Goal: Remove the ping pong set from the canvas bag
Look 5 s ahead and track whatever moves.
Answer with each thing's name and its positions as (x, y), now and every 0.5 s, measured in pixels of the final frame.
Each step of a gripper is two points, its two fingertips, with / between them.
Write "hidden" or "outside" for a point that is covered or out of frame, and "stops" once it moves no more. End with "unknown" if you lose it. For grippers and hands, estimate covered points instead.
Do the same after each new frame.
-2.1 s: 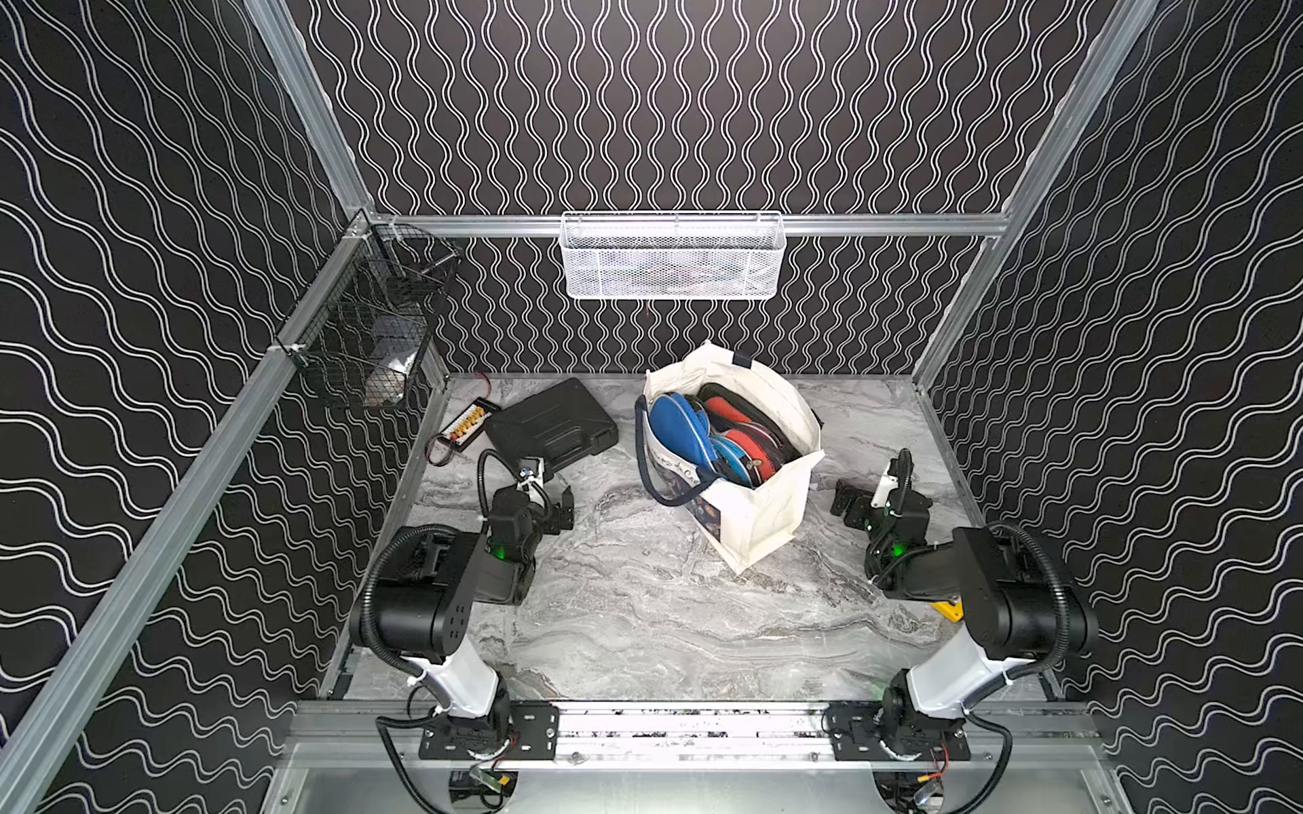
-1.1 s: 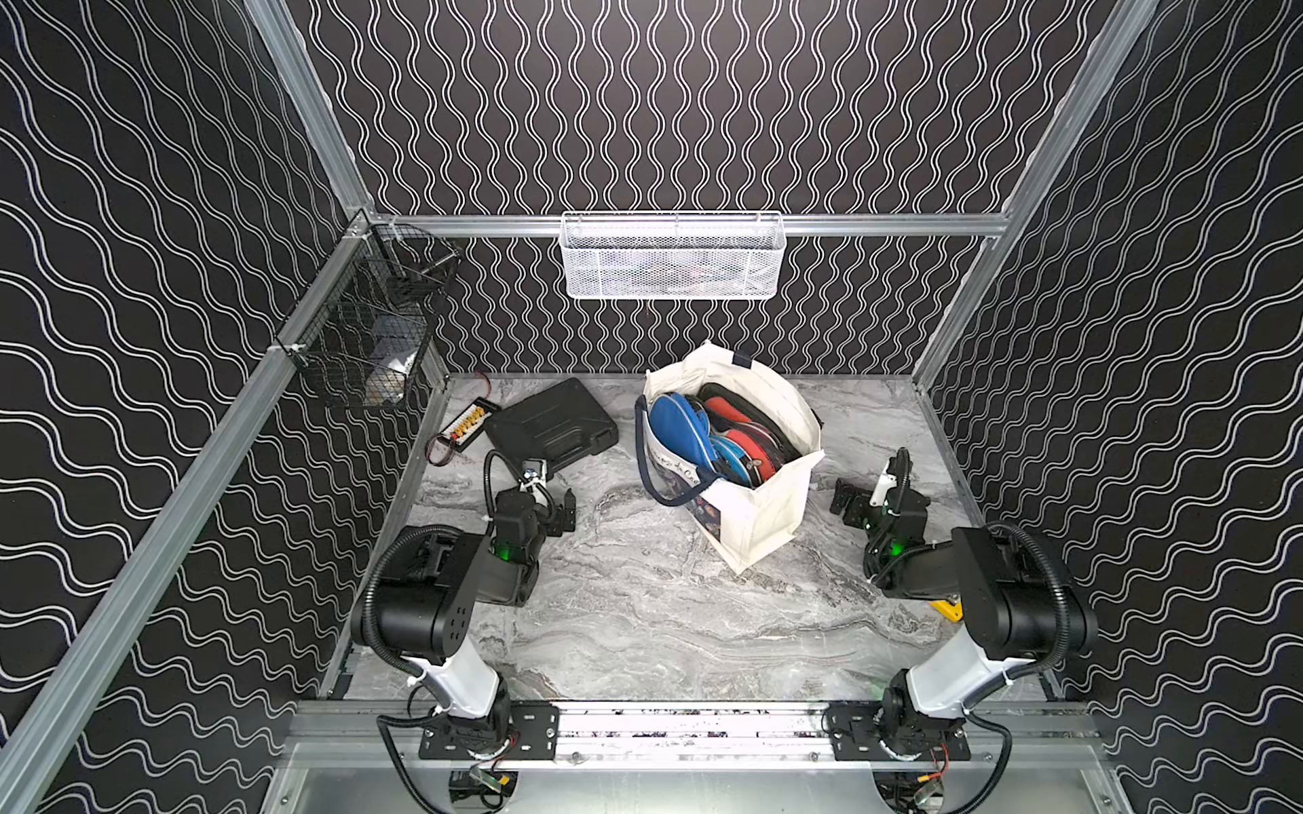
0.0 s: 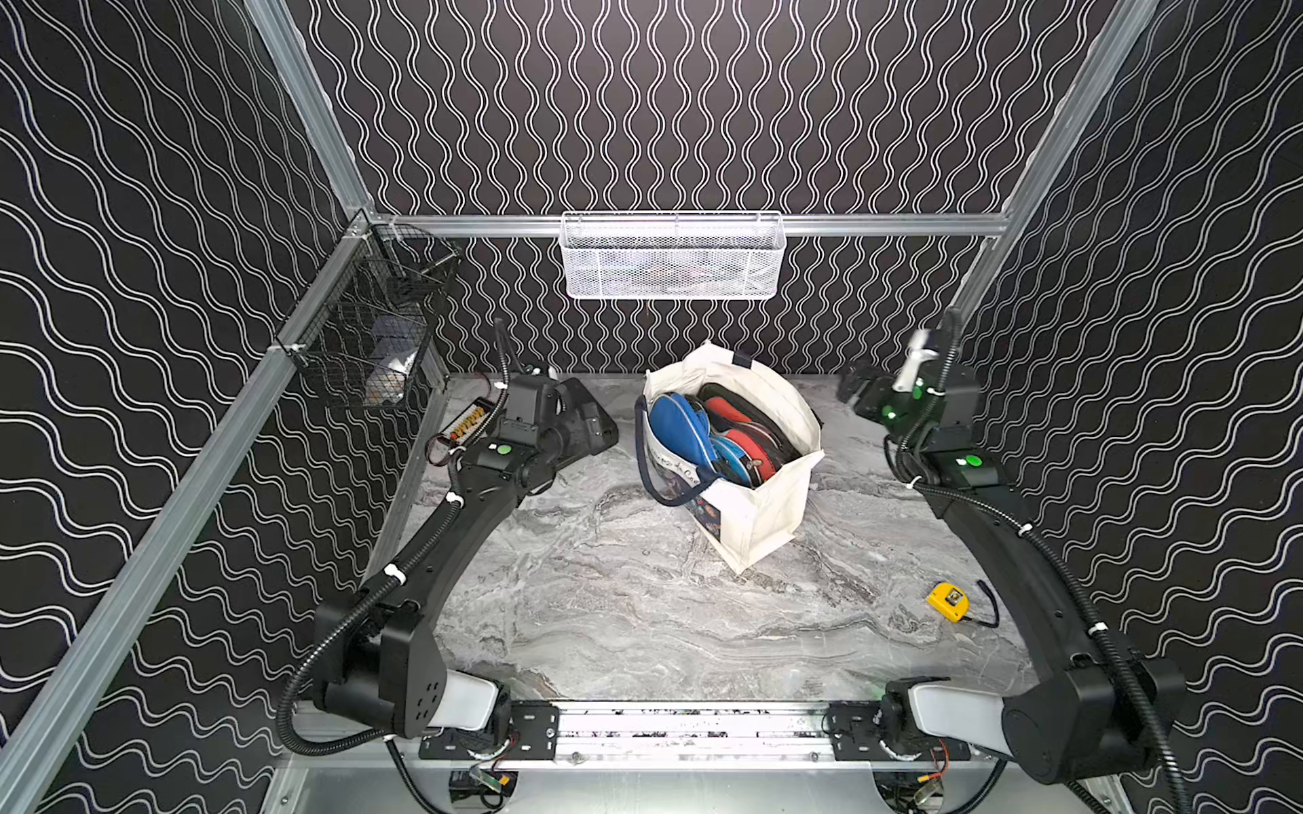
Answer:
dark blue paddle case: (690, 440) (690, 440) (690, 440) (690, 440) (690, 440) (700, 407) (710, 375) (708, 372) (698, 388) (683, 400) (672, 398)
robot's left gripper: (548, 428)/(598, 418) (576, 425)/(622, 414) (591, 444)/(632, 434) (593, 454)/(633, 444) (591, 453)/(632, 442) (590, 453)/(631, 443) (591, 452)/(632, 443) (593, 438)/(631, 421) (608, 395)/(622, 359) (617, 389)/(622, 347) (616, 401)/(622, 363)
robot's right gripper: (845, 366)/(894, 386) (746, 383)/(786, 384) (692, 428)/(728, 420) (679, 429)/(714, 416) (676, 429)/(701, 419) (685, 397)/(694, 394) (708, 345)/(719, 341) (727, 320)/(738, 315) (707, 368)/(716, 358) (663, 402)/(669, 389) (650, 408)/(654, 396)

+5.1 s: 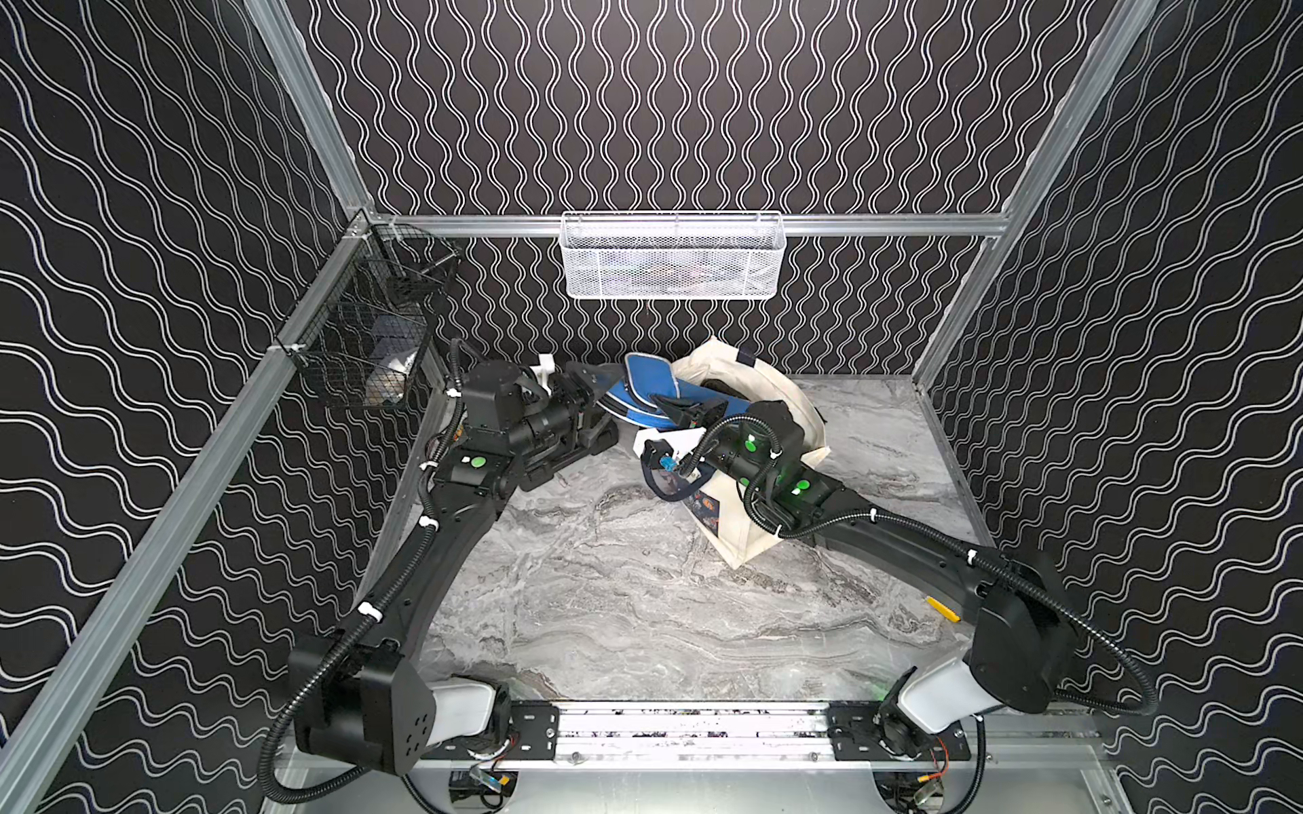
dark blue paddle case: (670, 397) (666, 400) (664, 403) (603, 379) (542, 355) (543, 413) (554, 484) (557, 507) (539, 518) (523, 526) (519, 526)
robot's left gripper: (616, 405)/(622, 373) (621, 400)/(622, 392) (618, 397)/(620, 390) (573, 361)/(576, 353) (495, 348)/(496, 338) (479, 413)/(481, 403) (508, 479)/(511, 470) (509, 502)/(513, 493) (483, 521)/(488, 510) (458, 528)/(463, 518) (441, 563)/(454, 532)
robot's right gripper: (648, 409)/(652, 397) (645, 414)/(648, 403) (638, 430)/(652, 390) (675, 374)/(722, 326) (733, 350)/(788, 321) (746, 356)/(794, 336) (744, 361)/(780, 352) (708, 398)/(734, 396) (696, 417)/(723, 413) (687, 444)/(713, 436) (688, 449)/(715, 441)

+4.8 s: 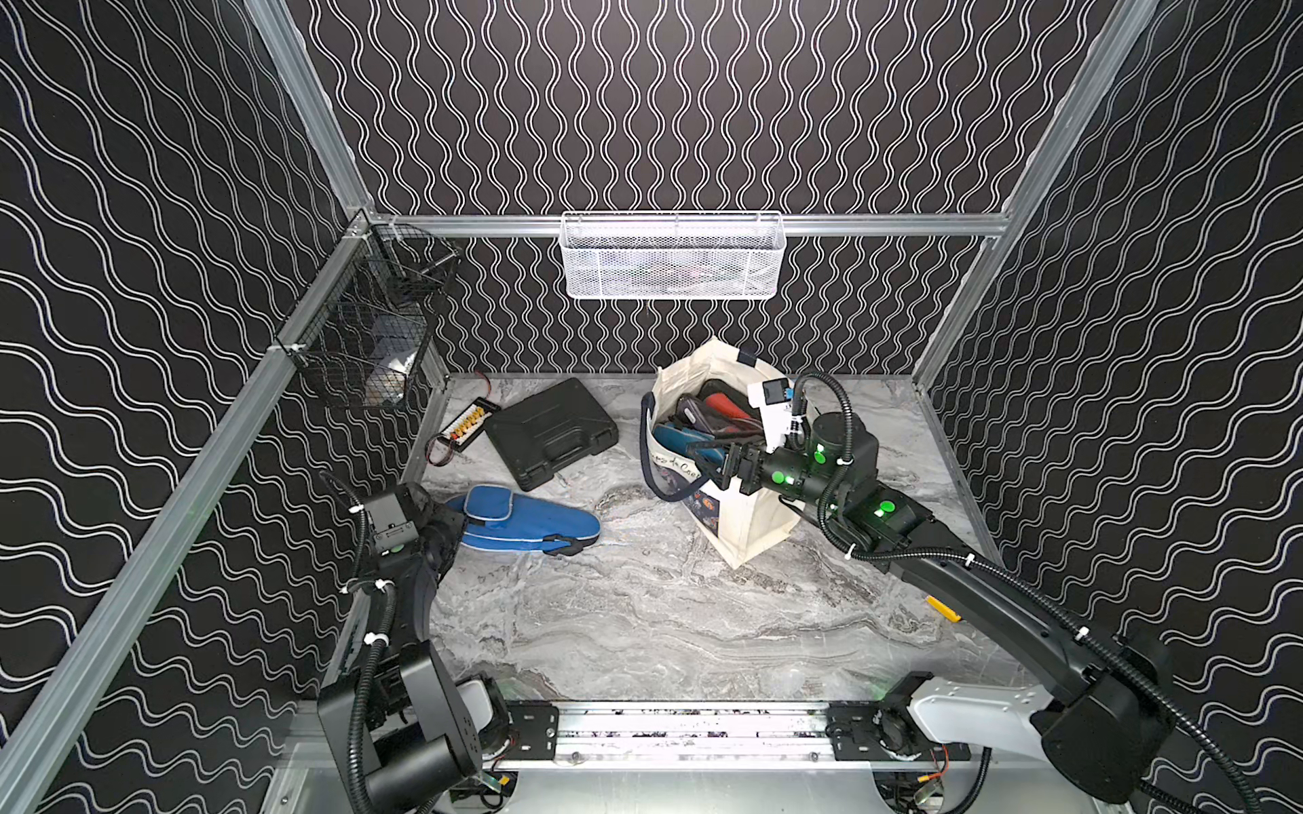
dark blue paddle case: (521, 521) (515, 533) (513, 537) (513, 537) (513, 537) (508, 535) (487, 533) stops
robot's left gripper: (454, 532)/(459, 518) (431, 576)/(450, 533) (443, 505)/(479, 468) (549, 510)/(591, 496) (608, 545)/(647, 538) (599, 539)/(639, 531) (577, 526)/(617, 513) (601, 463)/(640, 447) (634, 451)/(672, 437) (664, 444)/(667, 444) (682, 404)/(684, 404)
robot's right gripper: (688, 447)/(714, 439) (688, 449)/(716, 440) (702, 418)/(737, 412) (746, 390)/(786, 391) (763, 382)/(800, 387) (761, 385)/(799, 390) (759, 385)/(798, 389) (740, 396)/(777, 396) (727, 410)/(765, 409) (749, 399)/(793, 396) (761, 400)/(804, 405)

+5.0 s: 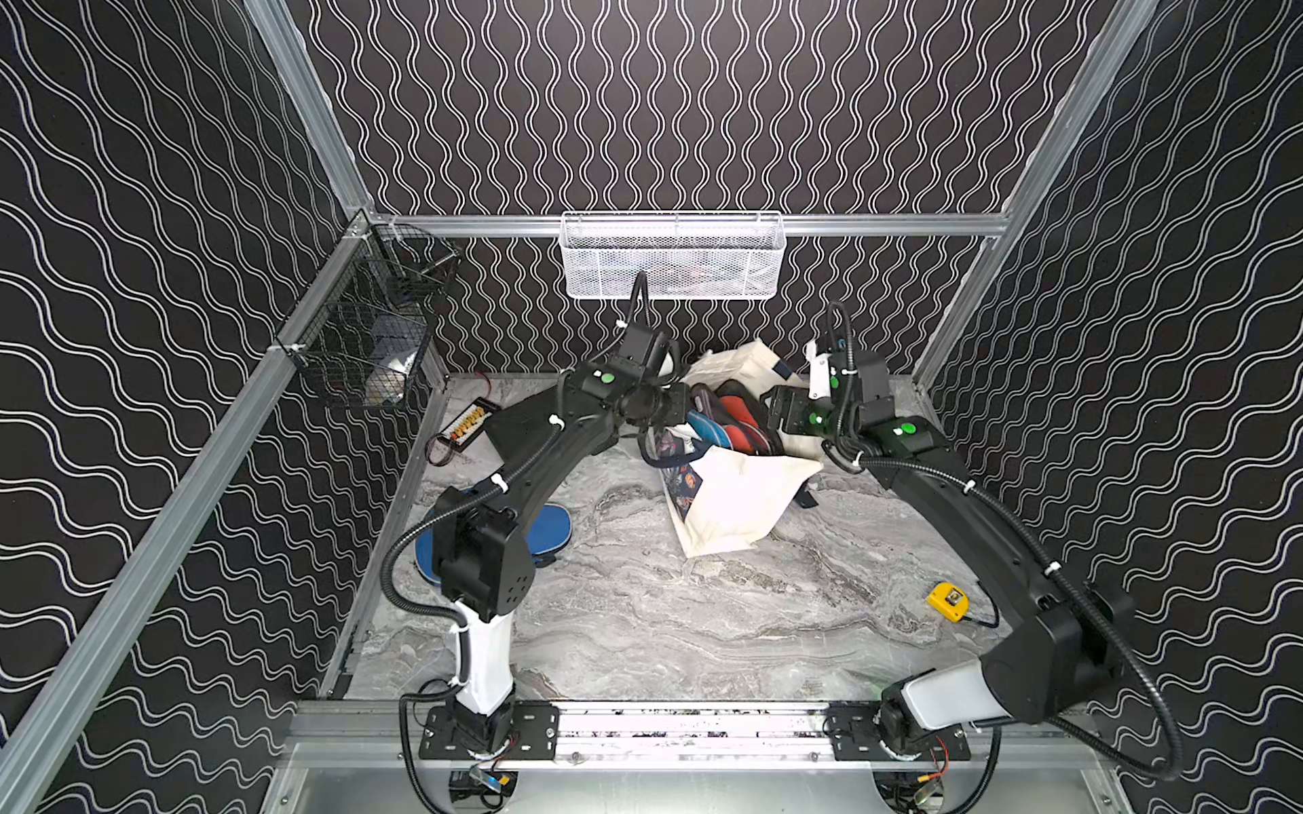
cream canvas bag: (737, 452) (725, 474) (721, 484) (723, 503) (724, 512) (725, 515) (724, 515) (723, 515) (724, 510) (719, 498) (715, 494)
teal paddle case: (708, 442) (706, 444) (714, 457) (722, 473) (726, 480) (727, 482) (727, 482) (727, 482) (735, 472) (737, 457) (756, 429)
clear case with red paddles: (727, 433) (725, 446) (729, 463) (736, 483) (740, 490) (741, 492) (741, 494) (741, 495) (742, 493) (739, 488) hidden
robot's left gripper: (680, 408)/(682, 408) (691, 394)/(693, 394) (708, 414)/(710, 415) (725, 431)/(727, 432) (732, 439)/(734, 440) (732, 439)/(733, 440) (731, 437)/(733, 438) (729, 438)/(730, 439) (726, 429)/(727, 430) (698, 416)/(700, 416) (690, 414)/(692, 415)
robot's right gripper: (762, 399)/(805, 404) (766, 412)/(797, 429) (749, 439)/(767, 457) (745, 458)/(758, 475) (751, 465)/(762, 479) (756, 465)/(768, 478) (724, 483)/(735, 496) (715, 476)/(720, 485) (735, 475)/(738, 480) (747, 465)/(750, 468) (771, 439)/(775, 442)

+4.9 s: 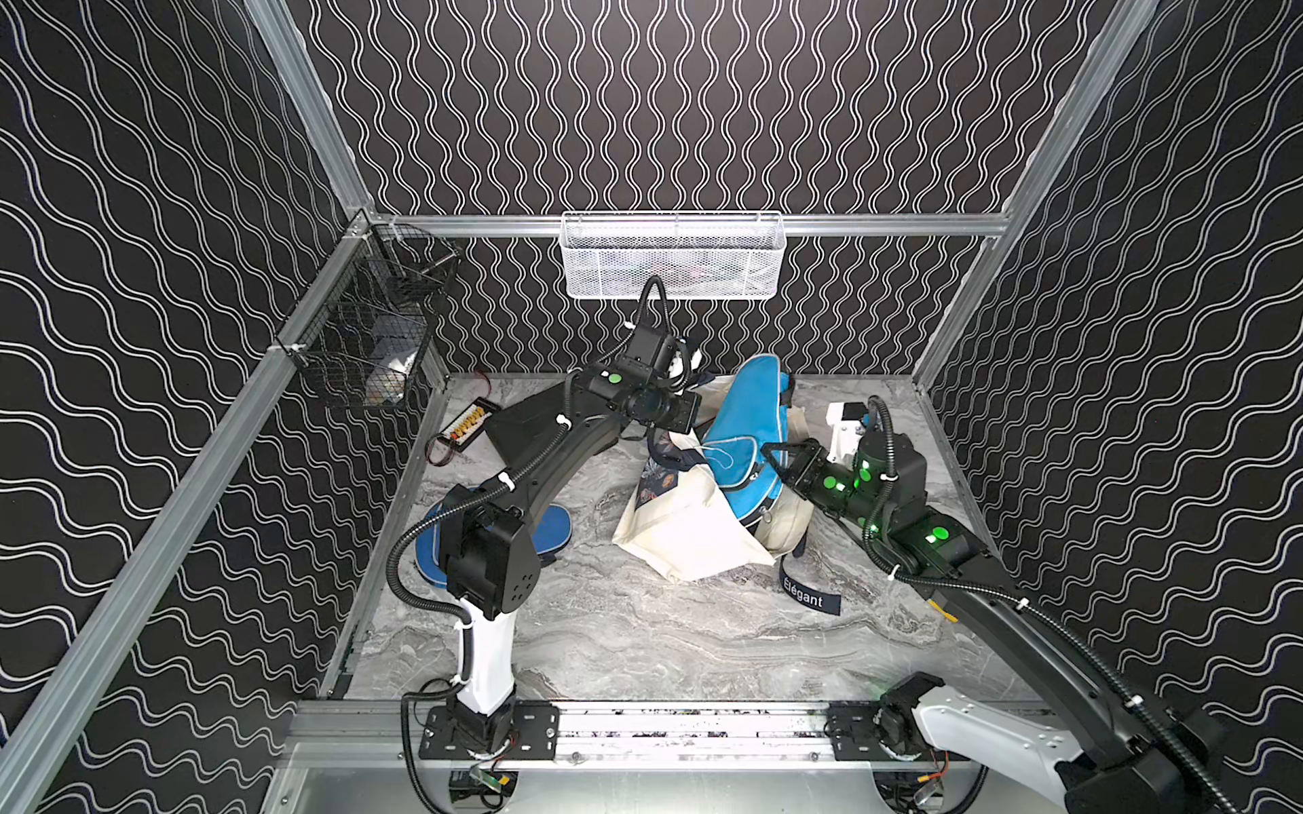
teal paddle case: (747, 438) (792, 393) (890, 379) (888, 405) (870, 414) (860, 417) stops
robot's left gripper: (691, 415)/(693, 415) (683, 417)/(685, 418) (675, 427)/(677, 428) (678, 432)/(680, 432) (687, 437)/(688, 438) (689, 439)/(691, 439) (693, 441)/(694, 441) (693, 441)/(695, 442) (703, 430)/(704, 430) (706, 419)/(708, 420) (717, 428)/(719, 429)
robot's right gripper: (765, 448)/(768, 451) (818, 400)/(821, 404) (906, 386)/(907, 391) (901, 410)/(901, 415) (883, 420)/(881, 425) (871, 430)/(867, 441) (870, 417)/(858, 452) (880, 395)/(881, 439) (831, 412)/(853, 443) (796, 450)/(813, 471) (757, 490)/(770, 507)

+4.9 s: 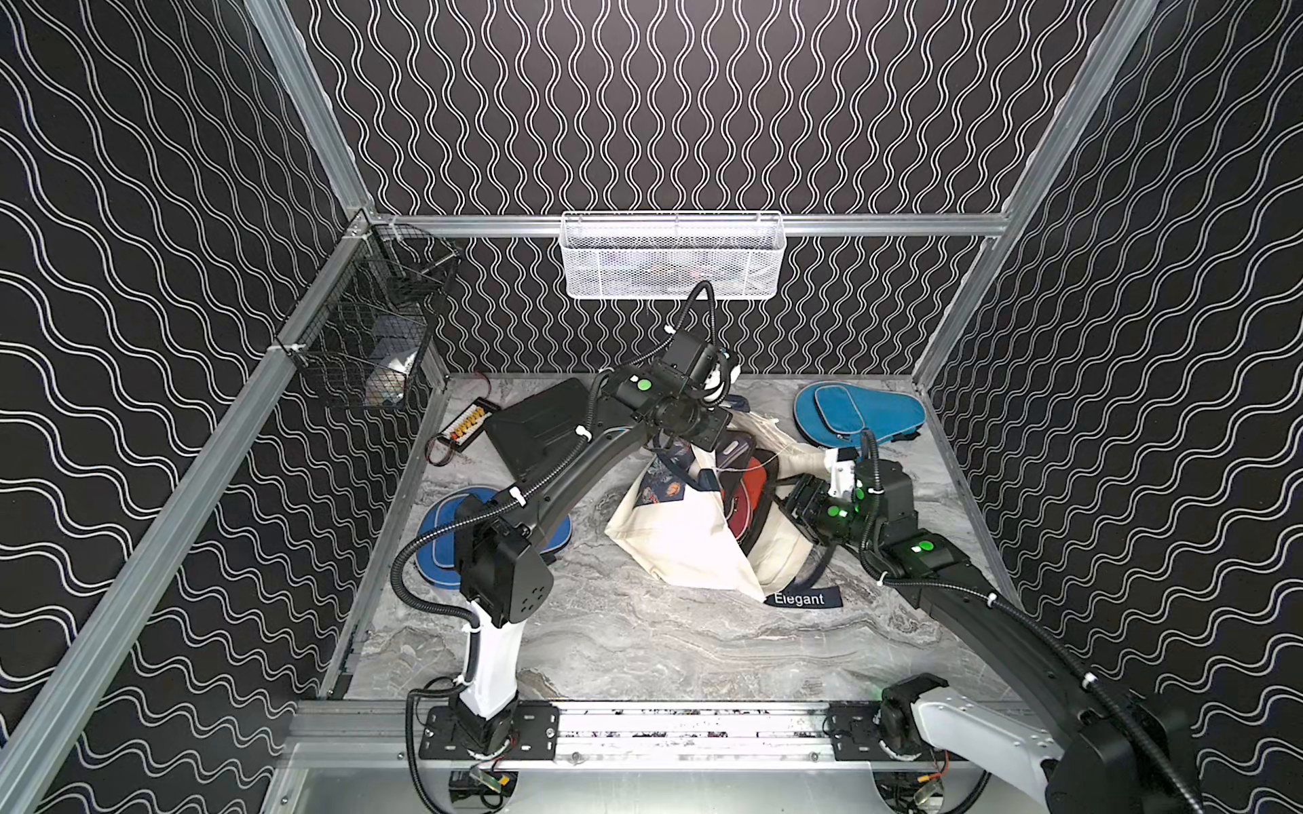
cream canvas bag: (719, 505) (719, 506) (717, 507) (711, 507) (711, 510) (711, 511) (705, 500) (694, 488) stops
clear case with red paddles: (733, 480) (735, 483) (737, 484) (735, 484) (737, 486) (737, 485) (737, 472) (755, 458) (831, 441) (883, 452) (891, 481)
robot's left gripper: (716, 428)/(717, 429) (725, 433)/(727, 434) (729, 432)/(730, 433) (730, 431)/(732, 432) (732, 431)/(734, 432) (730, 433)/(732, 434) (703, 412)/(705, 413) (681, 407)/(682, 407) (668, 410)/(669, 410) stops
robot's right gripper: (764, 486)/(779, 505) (739, 489)/(751, 505) (726, 480)/(735, 496) (715, 465)/(721, 478) (711, 457)/(720, 470) (707, 458)/(710, 463) (736, 452)/(740, 456) (770, 435)/(776, 439) (857, 409)/(862, 416) (929, 431)/(932, 440) (929, 468)/(930, 477)

